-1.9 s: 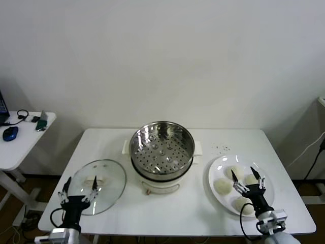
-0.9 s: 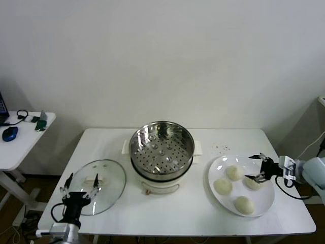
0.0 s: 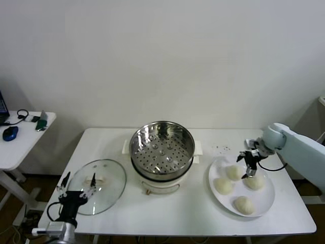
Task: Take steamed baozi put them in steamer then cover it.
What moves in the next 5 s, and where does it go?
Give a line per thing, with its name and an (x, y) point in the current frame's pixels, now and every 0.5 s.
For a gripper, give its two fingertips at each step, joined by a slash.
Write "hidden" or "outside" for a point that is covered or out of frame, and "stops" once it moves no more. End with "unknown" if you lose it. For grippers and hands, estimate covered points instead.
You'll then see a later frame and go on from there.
white baozi: (234, 173) (234, 173) (234, 173) (234, 172) (232, 155) (212, 124) (183, 125) (166, 133) (162, 140) stops
robot's right gripper: (236, 162)/(241, 179) (234, 164)/(240, 181) (233, 167)/(238, 182) (233, 164)/(238, 178) (227, 142)/(233, 155) (199, 116)/(210, 128) (168, 121)/(183, 128) (157, 134)/(172, 137) (154, 139)/(172, 141) (159, 129)/(177, 133) (196, 122)/(209, 136)

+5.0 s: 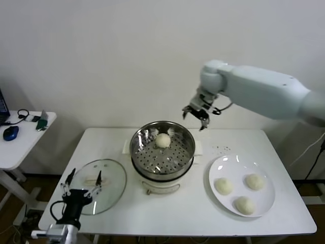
white baozi: (223, 186) (223, 186) (223, 186) (223, 186) (223, 186) (224, 186) (223, 164) (192, 134) (166, 134) (151, 147) (150, 154)
robot's left gripper: (74, 169)/(100, 171) (74, 168)/(100, 170) (74, 172)/(99, 174) (74, 174)/(99, 175) (74, 176)/(99, 177) (73, 176)/(98, 178) (75, 177)/(100, 179) (77, 177)/(102, 179) (75, 177)/(101, 180) (74, 177)/(99, 179) (72, 176)/(98, 178)
robot's right gripper: (196, 122)/(209, 136) (224, 155)/(232, 174) (229, 174)/(236, 193) (224, 176)/(229, 194) (221, 179)/(226, 196) (223, 178)/(227, 193) (220, 151)/(223, 165) (188, 121)/(190, 134) (156, 131)/(159, 144) (148, 145)/(151, 158) (149, 145)/(153, 161)

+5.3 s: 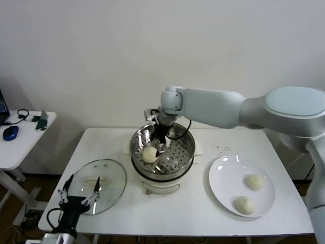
white baozi: (244, 205) (244, 205) (244, 205) (244, 205) (244, 204) (243, 202) (232, 189) (209, 160) (184, 146) (168, 156) (166, 164)
robot's left gripper: (73, 175)/(98, 177) (72, 173)/(98, 176) (72, 174)/(98, 177) (71, 175)/(97, 178) (71, 176)/(97, 179) (73, 176)/(98, 178) (74, 174)/(99, 177) (76, 176)/(101, 179) (73, 179)/(99, 181) (71, 181)/(96, 183) (71, 181)/(96, 183)
robot's right gripper: (156, 138)/(161, 155) (194, 137)/(202, 155) (231, 172)/(241, 191) (242, 192)/(253, 213) (241, 195)/(252, 215) (240, 196)/(249, 212) (235, 178)/(245, 192) (207, 142)/(222, 151) (170, 143)/(187, 145) (160, 159)/(177, 158) (158, 166)/(178, 163)

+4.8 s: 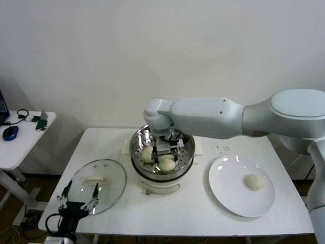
white baozi: (254, 181) (254, 181) (254, 181) (254, 181) (254, 181) (254, 181) (254, 181) (252, 177) (237, 153) (204, 126) (178, 134)
robot's left gripper: (71, 181)/(97, 183) (71, 181)/(96, 183) (72, 180)/(97, 182) (72, 178)/(98, 181) (71, 179)/(97, 181) (70, 179)/(96, 181) (70, 179)/(96, 181) (72, 178)/(98, 180) (77, 175)/(103, 177) stops
robot's right gripper: (160, 165)/(177, 163) (158, 160)/(179, 158) (176, 136)/(196, 143) (224, 136)/(234, 153) (250, 160)/(257, 178) (254, 171)/(260, 189) (253, 173)/(259, 190) (253, 173)/(258, 187) (235, 143)/(239, 157) (200, 117)/(202, 130) (180, 130)/(183, 144)

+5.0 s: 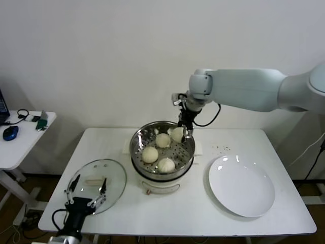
white baozi: (178, 134) (176, 148) (177, 150) stops
robot's left gripper: (79, 175)/(105, 178) (78, 176)/(103, 180) (78, 176)/(103, 179) (77, 174)/(102, 177) (76, 169)/(102, 172) (76, 168)/(101, 175) (84, 172)/(97, 186) (96, 174)/(99, 187) (96, 168)/(97, 181) (97, 163)/(97, 175) (97, 166)/(97, 172)
robot's right gripper: (180, 130)/(183, 144) (177, 142)/(181, 156) (177, 141)/(182, 157) (177, 130)/(182, 147) (177, 112)/(174, 131) (205, 101)/(193, 114) (239, 117)/(222, 122) (259, 146)/(240, 148) (265, 160)/(246, 160) (267, 165)/(247, 166) (264, 168)/(244, 169)

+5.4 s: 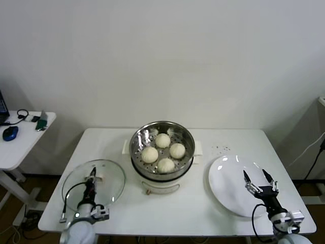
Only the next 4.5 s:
glass lid with white handle: (93, 187) (80, 181) (76, 165) (112, 147) (151, 145) (165, 142) (163, 145) stops
robot's left gripper: (96, 168)/(96, 169) (81, 161)/(82, 163) (73, 144)/(74, 145) (109, 127)/(109, 128) (150, 125)/(150, 126) (163, 123)/(164, 124) (164, 126)/(164, 127) (161, 127)/(161, 129) (160, 126)/(161, 130) (159, 124)/(161, 137)
robot's right gripper: (263, 169)/(244, 170) (261, 167)/(242, 168) (257, 162)/(238, 164) (254, 162)/(235, 165) (256, 162)/(237, 164) (257, 163)/(238, 165) (255, 163)/(237, 165) stops

